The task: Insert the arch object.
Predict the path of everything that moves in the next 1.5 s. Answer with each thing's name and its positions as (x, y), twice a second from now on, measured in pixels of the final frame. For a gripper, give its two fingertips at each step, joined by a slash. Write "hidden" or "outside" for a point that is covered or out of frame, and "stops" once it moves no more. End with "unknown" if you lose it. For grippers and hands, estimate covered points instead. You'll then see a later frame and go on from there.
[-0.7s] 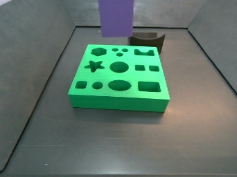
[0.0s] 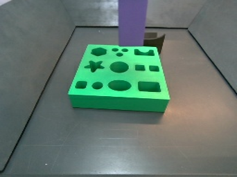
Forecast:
purple arch block: (133, 13) (143, 24) (149, 27) (147, 34)
robot gripper: outside (130, 9)/(158, 10) (137, 14)/(163, 14) (136, 22)/(160, 23)

